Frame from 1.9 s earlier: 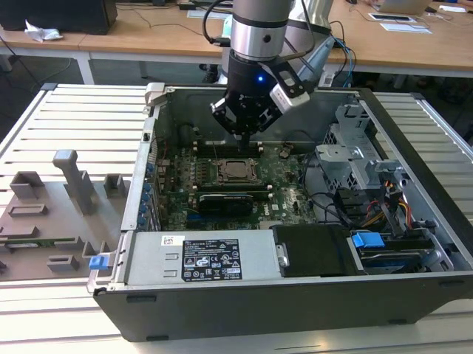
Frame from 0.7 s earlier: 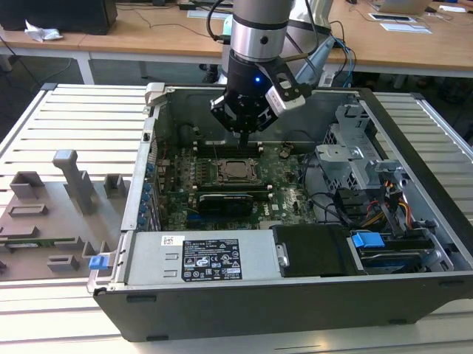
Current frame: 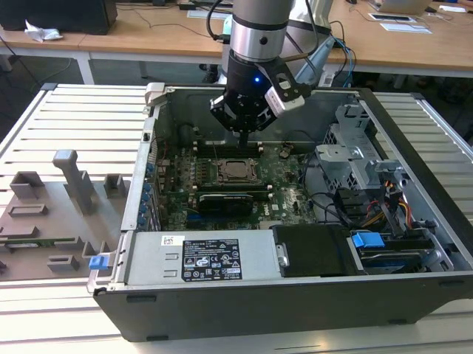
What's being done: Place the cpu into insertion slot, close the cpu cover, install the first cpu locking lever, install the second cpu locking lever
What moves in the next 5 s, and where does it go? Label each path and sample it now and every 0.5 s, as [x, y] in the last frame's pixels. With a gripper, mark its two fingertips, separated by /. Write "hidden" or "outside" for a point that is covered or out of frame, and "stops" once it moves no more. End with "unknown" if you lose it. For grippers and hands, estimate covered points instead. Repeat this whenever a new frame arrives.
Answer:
gripper: [242, 146]/[242, 146] [238, 146]/[238, 146] [234, 146]/[234, 146] [230, 146]/[230, 146] [228, 146]/[228, 146] [224, 146]/[224, 146] [219, 147]/[218, 147] [215, 147]/[215, 147] [211, 147]/[211, 147] [206, 147]/[206, 147] [204, 145]/[204, 145]

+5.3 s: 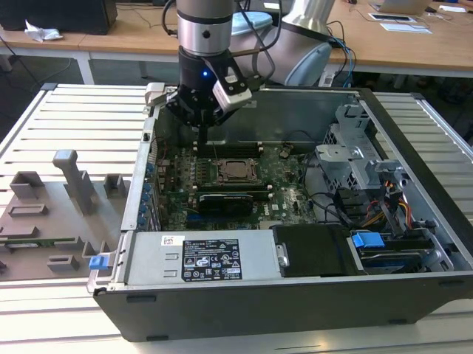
metal cpu locking lever: [215, 151] [215, 151] [216, 151] [218, 150] [220, 150] [221, 149] [223, 149] [233, 153] stops
gripper: [203, 142]/[203, 142] [203, 136]/[203, 136] [203, 136]/[203, 136] [205, 135]/[205, 135] [209, 135]/[209, 135] [214, 136]/[214, 136] [219, 136]/[219, 136] [220, 138]/[220, 138] [221, 141]/[220, 141] stops

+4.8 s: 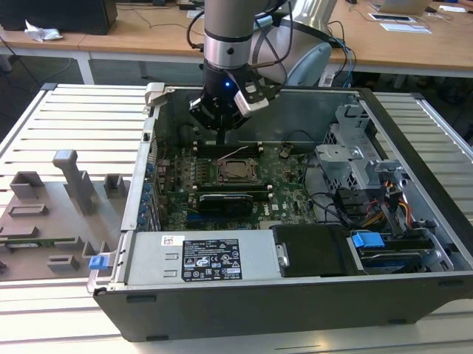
gripper: [221, 143]/[220, 143] [220, 144]/[220, 144] [220, 146]/[220, 146] [222, 152]/[221, 153] [226, 154]/[225, 154] [230, 155]/[230, 155] [235, 156]/[235, 156] [240, 157]/[240, 157] stops

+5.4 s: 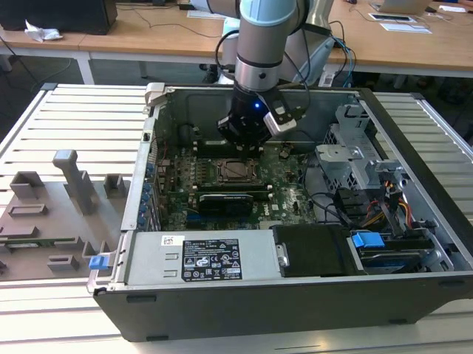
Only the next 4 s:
gripper: [244, 158]/[244, 158] [245, 164]/[245, 164] [246, 170]/[245, 170] [246, 175]/[246, 175] [247, 172]/[246, 172] [247, 168]/[247, 168] [248, 165]/[247, 165] [249, 159]/[248, 159] [249, 158]/[248, 158]

